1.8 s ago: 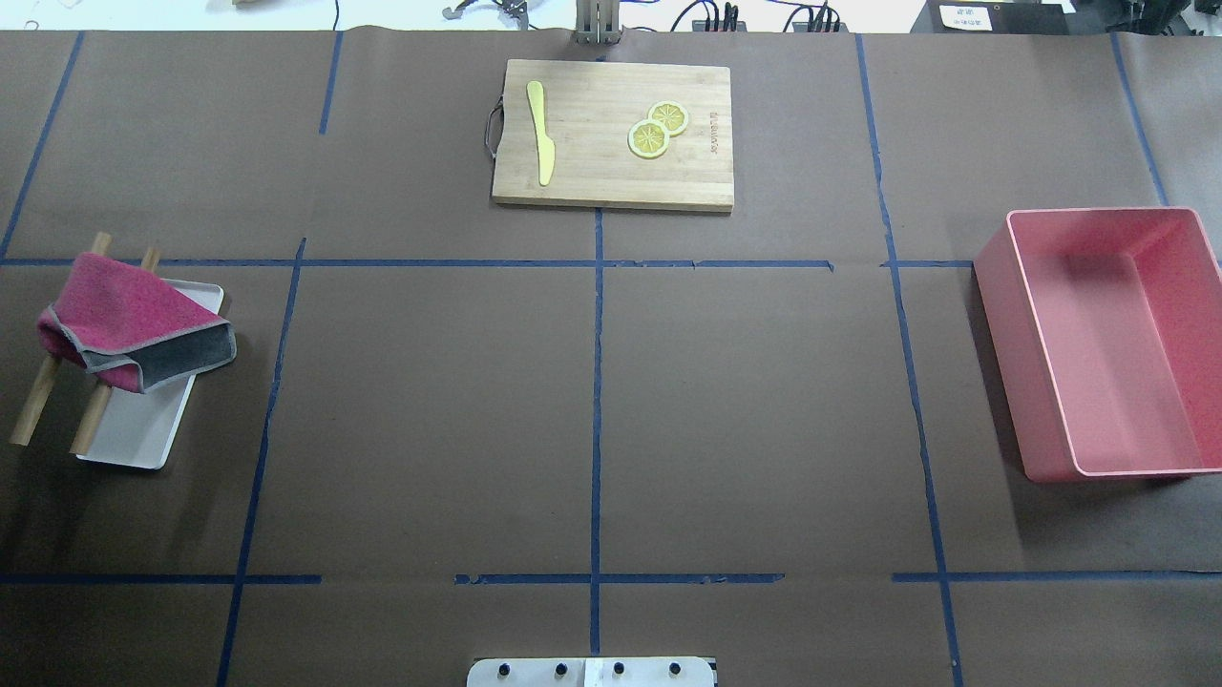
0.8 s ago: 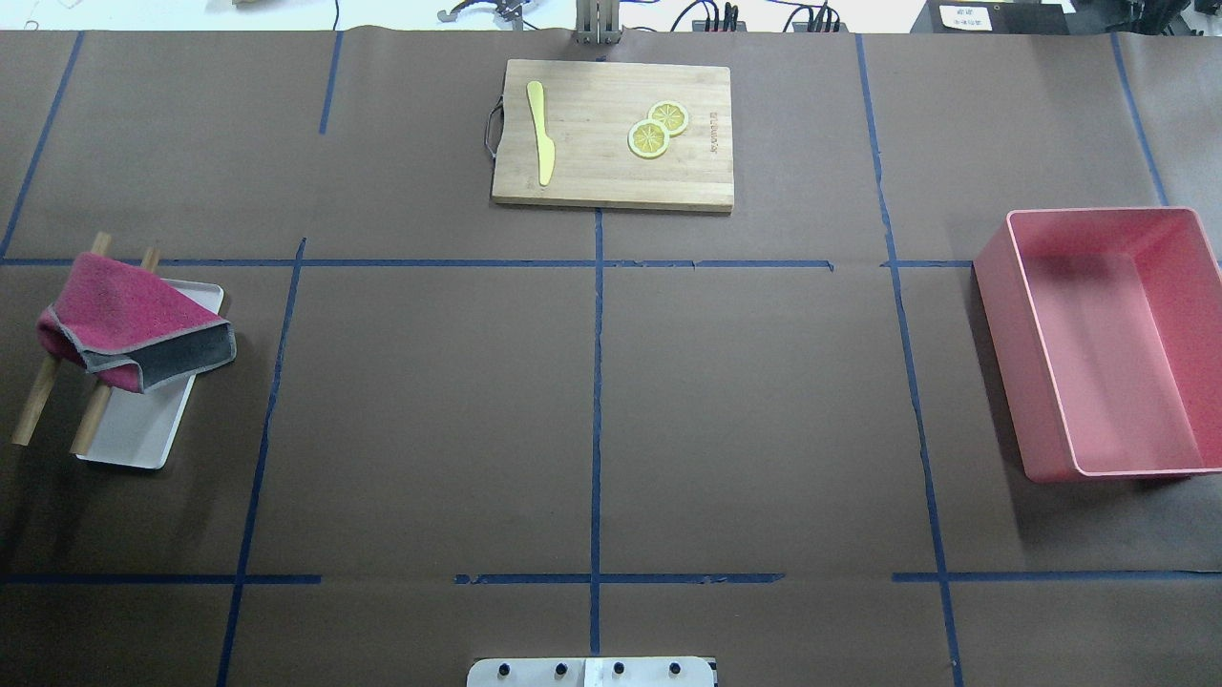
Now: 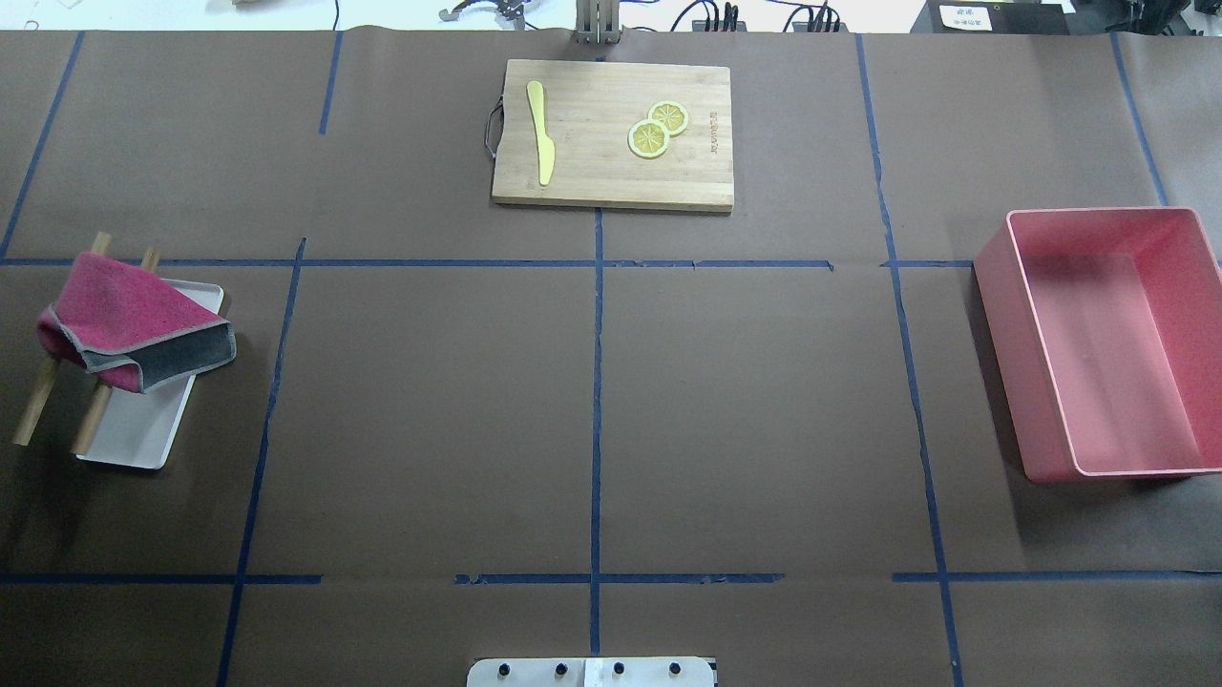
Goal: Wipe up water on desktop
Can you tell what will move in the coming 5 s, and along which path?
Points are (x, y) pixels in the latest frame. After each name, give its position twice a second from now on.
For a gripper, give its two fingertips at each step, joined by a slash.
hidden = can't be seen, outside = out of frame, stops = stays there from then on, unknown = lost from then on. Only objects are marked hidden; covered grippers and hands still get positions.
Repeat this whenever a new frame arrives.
pink and grey cloth: (132, 324) (132, 324) (132, 324) (133, 322) (135, 317) (156, 269) (293, 263) (470, 280) (578, 269) (614, 260) (630, 283)
robot's left gripper: outside outside/(36, 268) (36, 272)/(104, 276) (73, 282)/(100, 284) (83, 280)/(85, 281) (104, 246)/(107, 246) (254, 201)/(257, 201) (441, 237)/(444, 236) (567, 222)/(570, 221) (595, 212)/(597, 210) (603, 235)/(605, 233)
robot's right gripper: outside outside outside outside outside outside (1175, 246)/outside (1048, 216)/(1103, 209) (900, 251)/(959, 240) (741, 300)/(806, 280) (662, 340)/(730, 308)

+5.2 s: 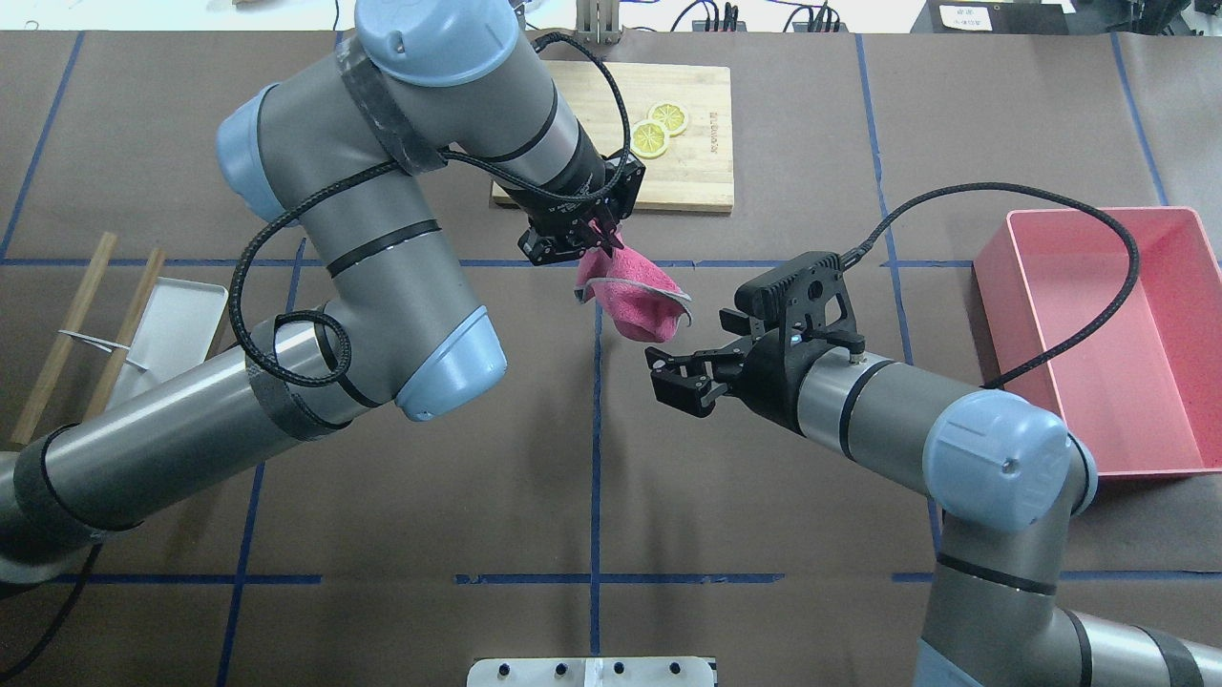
pink and grey cloth: (634, 294) (645, 326) (645, 338) (642, 339) (640, 340) (654, 342) (746, 359) (829, 382) (770, 391) (711, 401) (802, 382)
robot's left gripper: (609, 247)/(612, 244) (629, 280)/(632, 278) (635, 296)/(638, 294) (638, 301)/(640, 299) (635, 307)/(646, 299) (607, 315)/(656, 279) (515, 247)/(573, 205) (428, 210)/(486, 172) (355, 164)/(415, 130) (257, 134)/(319, 107) (167, 130)/(232, 114)
robot's right gripper: (649, 356)/(717, 319) (625, 373)/(696, 329) (624, 380)/(693, 337) (631, 377)/(678, 348) (656, 363)/(661, 360) (669, 360)/(672, 358) (751, 376)/(755, 375) (902, 390)/(905, 389) (861, 391)/(864, 391) (732, 394)/(735, 394) (826, 375)/(830, 375)

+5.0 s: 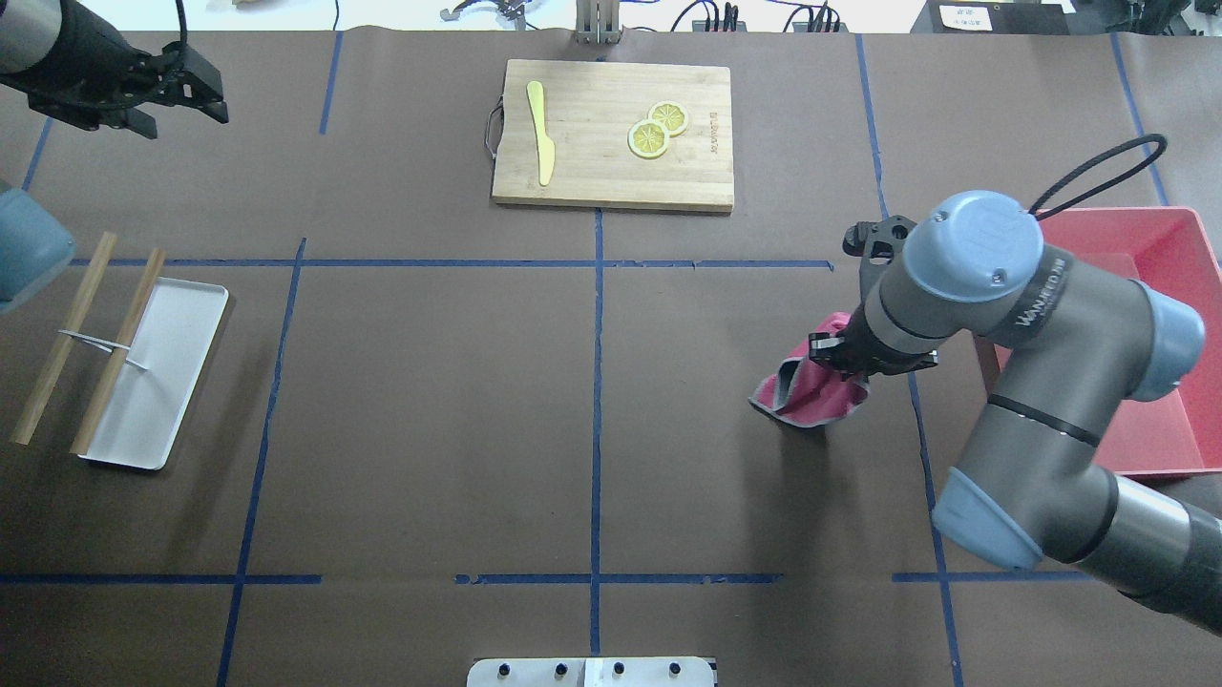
pink and grey cloth: (812, 380) (772, 383) (744, 388) (787, 369) (973, 298) (1138, 265) (1122, 303) (1106, 341) (1102, 351) stops
robot's left gripper: (158, 129)/(224, 115) (39, 142)/(107, 138) outside outside outside outside outside outside outside outside outside
robot's right gripper: (836, 375)/(840, 375) (818, 371)/(822, 371) (717, 390)/(721, 391) (820, 373)/(824, 373) (980, 286)/(984, 285) (1210, 258)/(1215, 257) outside (1199, 299)/outside outside outside outside

